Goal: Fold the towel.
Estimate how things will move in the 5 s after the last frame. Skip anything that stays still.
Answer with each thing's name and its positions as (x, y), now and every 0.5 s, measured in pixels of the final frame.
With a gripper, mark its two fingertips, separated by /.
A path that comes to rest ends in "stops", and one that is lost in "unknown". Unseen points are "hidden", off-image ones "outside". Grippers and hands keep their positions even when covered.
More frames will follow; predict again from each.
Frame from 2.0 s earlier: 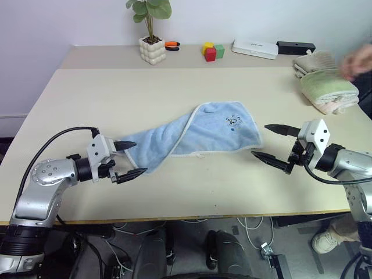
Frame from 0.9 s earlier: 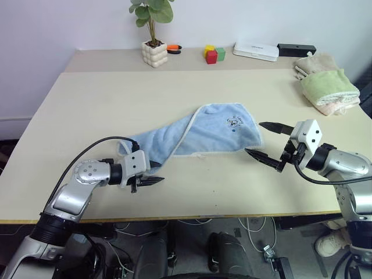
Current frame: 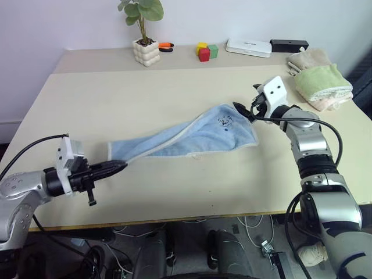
light blue towel: (193, 137) (174, 146) (175, 147) (183, 156) (187, 165) (189, 165) (189, 165) (190, 158) (200, 129) (226, 100) (225, 101)
left gripper: (127, 162)/(128, 164) (125, 189)/(127, 192) (127, 184)/(128, 187) (127, 177)/(128, 180) (132, 174)/(134, 177) (134, 175)/(135, 178) (136, 176)/(137, 179) (132, 163)/(133, 165) (111, 113)/(113, 115) (77, 55)/(79, 57) (126, 81)/(136, 86)
right gripper: (253, 85)/(233, 102) (225, 91)/(209, 105) (217, 109)/(211, 119) (239, 141)/(237, 146) (241, 135)/(234, 155) (241, 121)/(232, 140) (236, 135)/(229, 148) (238, 131)/(237, 134) (256, 80)/(255, 82) (275, 35)/(274, 37) (257, 51)/(255, 53)

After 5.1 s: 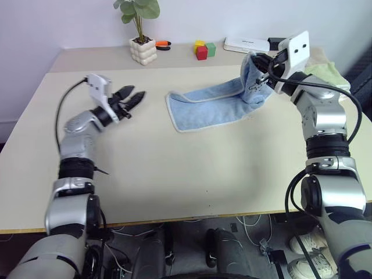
light blue towel: (224, 102) (222, 103) (224, 103) (222, 107) (207, 123) (194, 136) (194, 136) (194, 136) (194, 136) (184, 111) (166, 73)
left gripper: (134, 87)/(145, 92) (170, 115)/(187, 124) (182, 122)/(191, 130) (189, 135)/(192, 138) (171, 159)/(175, 166) (153, 173)/(160, 189) (152, 159)/(158, 172) (150, 144)/(156, 155) (148, 133)/(153, 141) (128, 96)/(130, 98) (91, 41)/(93, 43)
right gripper: (253, 54)/(252, 56) (254, 63)/(252, 66) (258, 63)/(256, 66) (261, 63)/(259, 65) (256, 67)/(254, 69) (251, 70)/(249, 73) (251, 71)/(249, 73) (250, 71)/(249, 73) (251, 71)/(249, 73) (252, 60)/(251, 62) (250, 54)/(249, 57)

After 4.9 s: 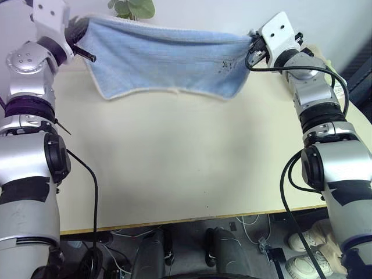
light blue towel: (165, 60) (172, 125) (180, 137) (180, 137) (180, 147) (181, 156) (181, 149) (180, 147) stops
left gripper: (87, 18)/(89, 20) (109, 131)/(110, 133) (118, 150)/(120, 152) (120, 152)/(122, 154) (112, 167)/(114, 170) (108, 172)/(111, 175) (110, 138)/(115, 141) (123, 126)/(127, 130) (140, 123)/(143, 126) (158, 120)/(159, 122) (147, 129)/(148, 131)
right gripper: (252, 36)/(251, 39) (245, 128)/(243, 131) (255, 144)/(246, 164) (250, 150)/(246, 157) (257, 166)/(256, 171) (268, 172)/(267, 177) (259, 139)/(258, 143) (248, 127)/(247, 131) (235, 123)/(234, 126) (222, 119)/(221, 121) (235, 128)/(232, 130)

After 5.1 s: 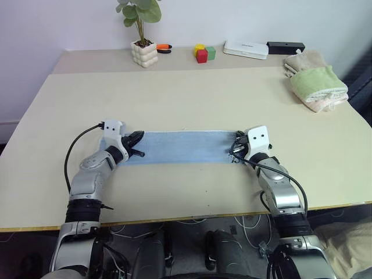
light blue towel: (179, 147) (179, 147) (179, 147) (179, 147) (179, 147) (202, 148) (213, 149) (206, 149) (200, 149) stops
left gripper: (143, 131)/(144, 133) (130, 132)/(142, 138) (139, 124)/(150, 142) (143, 126)/(150, 147) (144, 130)/(149, 152) (147, 129)/(153, 151) (151, 128)/(157, 150) (151, 130)/(158, 152) (149, 132)/(156, 154) (146, 131)/(154, 153) (140, 134)/(149, 154)
right gripper: (238, 131)/(236, 133) (258, 131)/(240, 134) (263, 155)/(261, 148) (261, 159)/(257, 145) (255, 155)/(252, 144) (277, 150)/(276, 147) (272, 147)/(271, 146) (239, 143)/(237, 146) (223, 144)/(215, 155) (226, 128)/(210, 148) (224, 120)/(212, 133)

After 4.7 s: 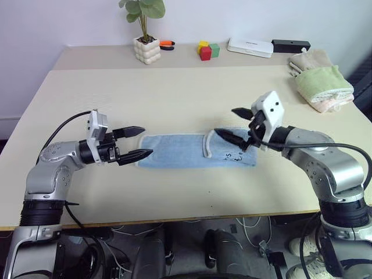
light blue towel: (198, 150) (197, 150) (196, 151) (197, 151) (197, 151) (201, 151) (201, 151) (213, 145) (225, 144) (227, 146) (230, 148)
left gripper: (145, 129)/(153, 151) (136, 137)/(146, 157) (129, 149)/(142, 161) (135, 164)/(151, 166) (143, 169)/(149, 168) (146, 166)/(154, 149) (151, 159)/(152, 157) (199, 144)/(201, 145) (230, 137)/(233, 139) (227, 129)/(231, 131) (223, 121)/(229, 123)
right gripper: (231, 110)/(214, 130) (219, 127)/(211, 136) (206, 142)/(203, 145) (202, 127)/(185, 144) (220, 125)/(210, 152) (222, 121)/(210, 147) (227, 121)/(214, 146) (265, 133)/(250, 156) (278, 133)/(261, 153) (272, 119)/(254, 135) (266, 106)/(246, 116)

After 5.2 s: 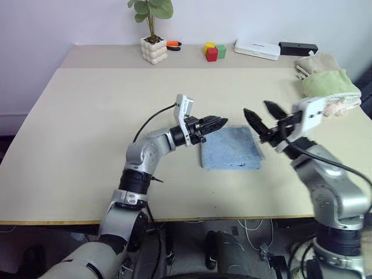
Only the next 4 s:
light blue towel: (231, 148) (231, 148) (231, 148) (229, 148) (227, 148) (234, 135) (313, 144) (307, 143) (310, 143)
left gripper: (222, 118)/(228, 120) (215, 126)/(221, 128) (209, 132)/(219, 136) (181, 118)/(196, 131) (169, 129)/(176, 149) (158, 121)/(167, 139) (174, 112)/(184, 130) (179, 115)/(188, 134) (177, 117)/(187, 136)
right gripper: (264, 101)/(244, 109) (245, 119)/(236, 122) (245, 129)/(239, 131) (264, 126)/(244, 128) (245, 157)/(239, 151) (251, 141)/(249, 138) (320, 159)/(319, 156) (311, 159)/(308, 154) (337, 157)/(346, 147)

